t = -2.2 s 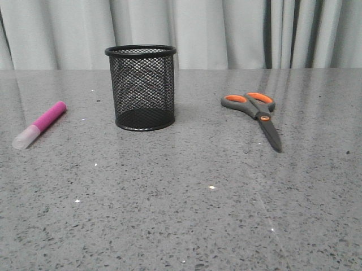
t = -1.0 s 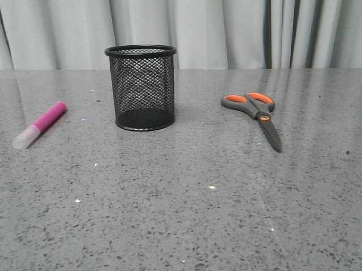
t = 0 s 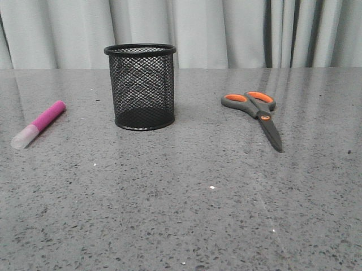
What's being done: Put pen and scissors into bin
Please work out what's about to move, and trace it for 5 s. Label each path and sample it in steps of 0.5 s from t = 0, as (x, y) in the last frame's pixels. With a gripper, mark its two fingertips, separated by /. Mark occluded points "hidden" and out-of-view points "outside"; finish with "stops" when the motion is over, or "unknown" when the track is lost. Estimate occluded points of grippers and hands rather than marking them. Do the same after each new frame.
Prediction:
robot's left gripper: outside outside/(10, 59) (45, 108)/(69, 101) (35, 129)/(61, 122) (54, 143)/(76, 137) (56, 140)/(67, 138) (54, 139)/(74, 135) (60, 147)/(79, 143) (75, 122)/(81, 121) outside outside

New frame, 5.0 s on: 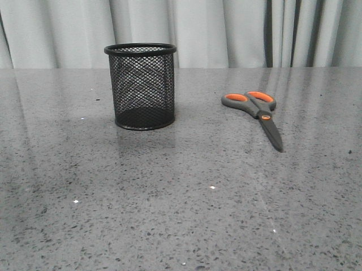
pink pen: hidden hidden (132, 7) (137, 15) (143, 34) (147, 69) (146, 75) stops
robot's left gripper: outside outside outside outside (160, 13)/(166, 10) (148, 11)/outside outside stops
robot's right gripper: outside outside outside outside outside outside outside outside (275, 45)/(307, 48) (270, 93)/(303, 93) (250, 107)/(282, 108)

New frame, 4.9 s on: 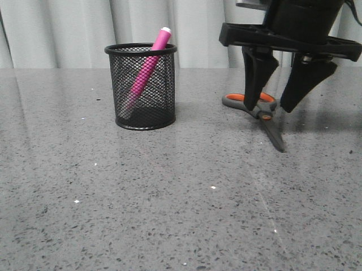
pink pen: (145, 75) (145, 75) (145, 75) (145, 75) (145, 75) (145, 75) (145, 75) (145, 75) (141, 73) (136, 71) (137, 72)
grey and orange scissors: (257, 113) (257, 113) (257, 110) (245, 82) (222, 6) hidden (125, 16) (126, 24) (124, 37) (119, 51) (118, 52)
black mesh bin: (143, 86) (143, 86) (143, 86) (143, 86) (143, 86) (143, 86) (143, 86) (143, 86) (137, 87) (128, 88) (128, 89)
robot's right gripper: (254, 106)/(286, 107) (253, 116)/(283, 116) (256, 115)/(273, 115) (242, 75)/(257, 76) outside outside outside outside outside outside outside

